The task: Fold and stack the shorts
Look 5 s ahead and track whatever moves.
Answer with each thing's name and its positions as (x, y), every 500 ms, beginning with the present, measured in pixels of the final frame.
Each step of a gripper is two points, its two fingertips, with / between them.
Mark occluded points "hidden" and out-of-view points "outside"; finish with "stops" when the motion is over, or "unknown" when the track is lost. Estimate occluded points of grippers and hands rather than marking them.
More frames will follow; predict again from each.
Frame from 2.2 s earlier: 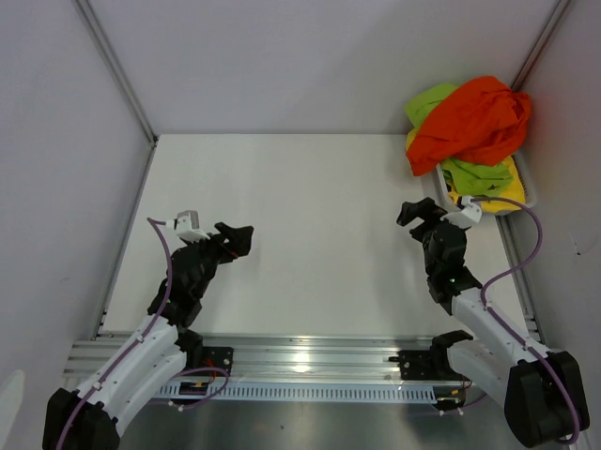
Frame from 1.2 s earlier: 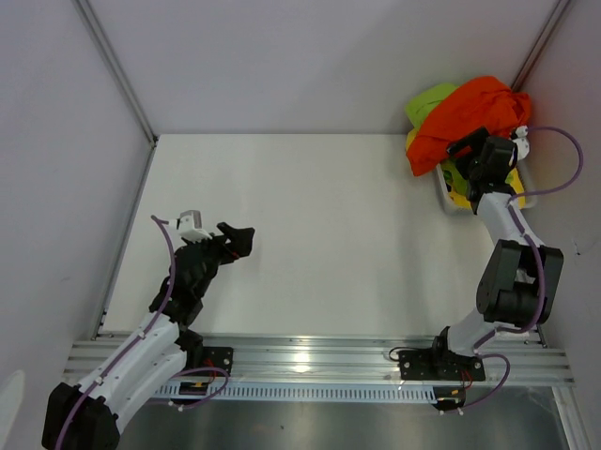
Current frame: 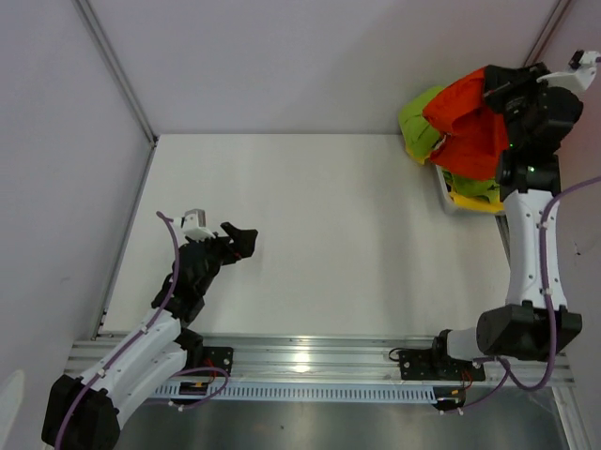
orange shorts: (472, 123) (448, 190) (339, 196) (281, 203) (308, 237) stops
robot's left gripper: (230, 237)/(255, 230) (229, 235)/(254, 229) (210, 235)/(235, 223) (202, 238)/(226, 224) (203, 240)/(228, 226) (207, 241)/(232, 227) (213, 240)/(237, 227) (215, 238)/(240, 227) (241, 229)/(267, 219) (264, 241)/(291, 229) (274, 249)/(302, 239)
robot's right gripper: (489, 66)/(489, 66) (489, 68)/(489, 68) (297, 141)/(297, 141) (353, 146)/(353, 146) (359, 202)/(382, 215) (391, 226)/(411, 245) (400, 226)/(408, 248) (393, 223)/(398, 240) (395, 233)/(395, 233) stops

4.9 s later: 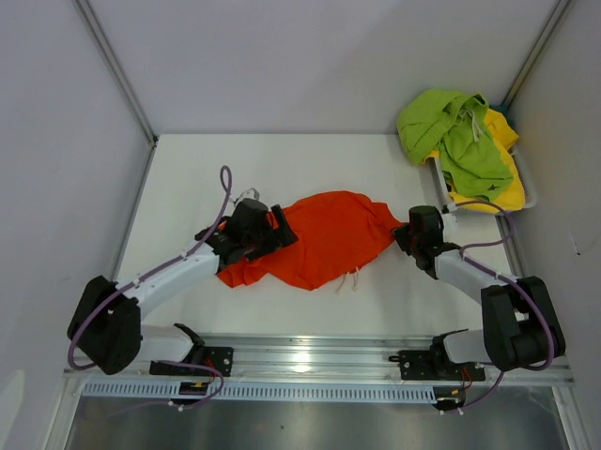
orange shorts: (306, 239) (306, 239) (306, 239) (306, 239) (306, 239) (306, 239) (312, 236) (303, 229) (294, 232) (287, 234) (276, 232)
robot's left gripper: (269, 250)/(296, 238) (280, 245)/(309, 236) (280, 252)/(306, 244) (282, 248)/(303, 242) (289, 242)/(301, 239) (293, 243)/(293, 243) (265, 219)/(265, 219) (204, 183)/(204, 183) (125, 185)/(125, 185) (116, 152)/(116, 152) (68, 162)/(68, 162)
robot's right gripper: (394, 231)/(394, 231) (394, 231)/(394, 231) (395, 231)/(395, 231) (395, 231)/(395, 231) (395, 231)/(395, 231) (395, 231)/(395, 231) (403, 205)/(403, 205) (402, 187)/(402, 187) (400, 172)/(400, 172) (379, 154)/(379, 154) (407, 171)/(407, 171)

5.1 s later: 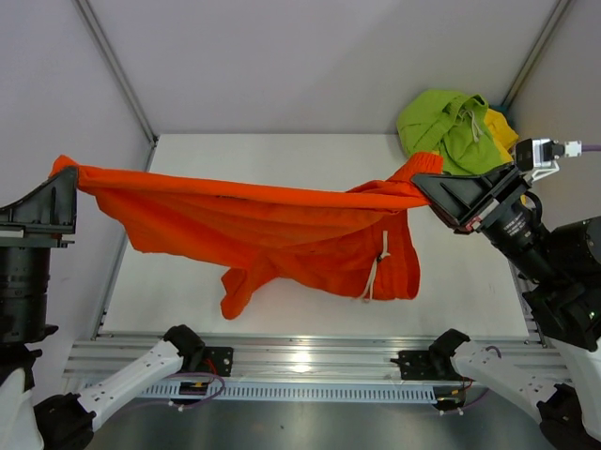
orange shorts: (274, 232) (288, 260) (288, 221) (293, 229) (293, 228) (277, 157) (270, 98) (289, 165) (295, 197) (303, 223) (311, 237)
robot's left gripper: (70, 162)/(70, 162) (192, 150)/(192, 150) (190, 134)/(190, 134) (103, 158)/(103, 158) (108, 134)/(108, 134) (183, 58)/(183, 58) (219, 102)/(219, 102) (230, 198)/(230, 198) (219, 237)/(219, 237) (226, 265)/(226, 265) (228, 275)/(244, 265)
robot's right gripper: (412, 172)/(412, 172) (375, 170)/(375, 170) (369, 149)/(369, 149) (399, 161)/(399, 161) (414, 151)/(414, 151) (347, 66)/(347, 66) (371, 108)/(371, 108) (365, 185)/(365, 185) (372, 231)/(372, 231) (393, 251)/(393, 251) (405, 252)/(407, 253)

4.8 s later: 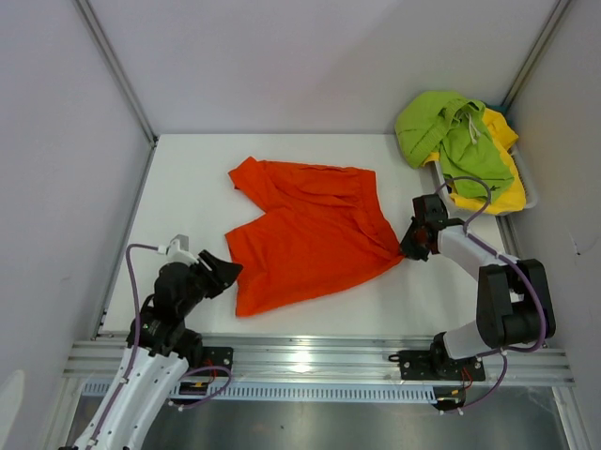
orange shorts: (311, 235) (312, 240) (312, 240) (312, 240) (312, 240) (313, 239) (317, 237) (321, 235) (325, 231) (326, 230) (327, 227)
robot's left gripper: (230, 273)/(240, 266) (216, 253)/(239, 239) (219, 206)/(242, 187) (232, 176)/(253, 160) (234, 176)/(256, 161) (234, 180)/(253, 167) (245, 183)/(246, 182) (241, 198)/(241, 198) (242, 236)/(242, 236) (214, 236)/(236, 217) (221, 180)/(243, 167)
robot's right gripper: (402, 254)/(403, 254) (405, 243)/(424, 252) (380, 182)/(398, 189) (364, 167)/(380, 172) (369, 177)/(369, 177) (370, 174)/(370, 174) (372, 173)/(372, 173) (376, 166)/(376, 166) (384, 163)/(384, 163) (386, 161)/(386, 161) (383, 156)/(383, 157)

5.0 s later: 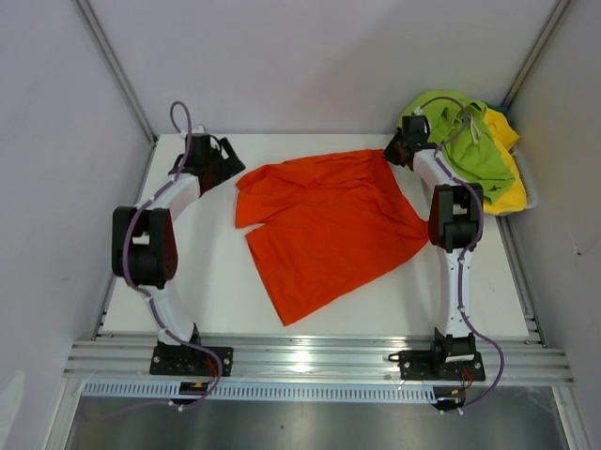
orange shorts: (327, 227) (327, 227) (327, 227) (327, 227) (319, 216) (316, 206) stops
robot's left gripper: (222, 180)/(243, 167) (236, 180)/(251, 174) (243, 176)/(255, 172) (252, 179)/(252, 179) (242, 131)/(242, 131) (226, 143)/(237, 139) (209, 152)/(233, 140) (228, 211)/(253, 197) (242, 259)/(264, 243) (256, 271)/(278, 254) (267, 287)/(287, 270)
robot's right gripper: (383, 156)/(383, 157) (381, 156)/(381, 156) (381, 155)/(381, 156) (380, 155)/(381, 156) (380, 155)/(380, 155) (376, 118)/(386, 129) (375, 127)/(389, 138) (415, 169)/(429, 179) (420, 207)/(433, 215) (418, 209)/(429, 217) (420, 213)/(420, 213)

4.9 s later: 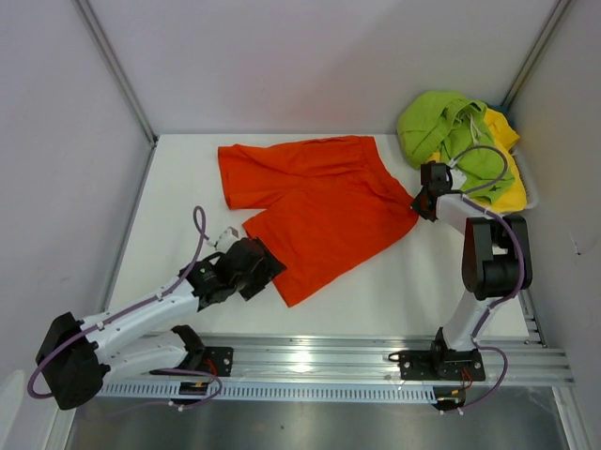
orange shorts: (316, 206) (316, 211) (315, 216) (315, 219) (316, 219) (316, 220) (315, 218) (305, 220) (295, 220) (290, 220) (289, 211)
robot's left gripper: (264, 284)/(284, 267) (277, 307)/(294, 291) (259, 315)/(271, 300) (246, 313)/(257, 298) (249, 307)/(257, 293) (254, 296)/(254, 296) (238, 276)/(238, 276) (214, 258)/(214, 258) (198, 241)/(198, 241) (191, 226)/(191, 226) (199, 191)/(199, 191)
robot's right gripper: (420, 211)/(420, 211) (414, 233)/(414, 233) (413, 241)/(413, 241) (415, 246)/(415, 246) (416, 248)/(416, 248) (415, 248)/(415, 248) (418, 260)/(418, 260) (408, 272)/(408, 272) (407, 256)/(407, 256) (402, 239)/(402, 239) (400, 217)/(400, 217)

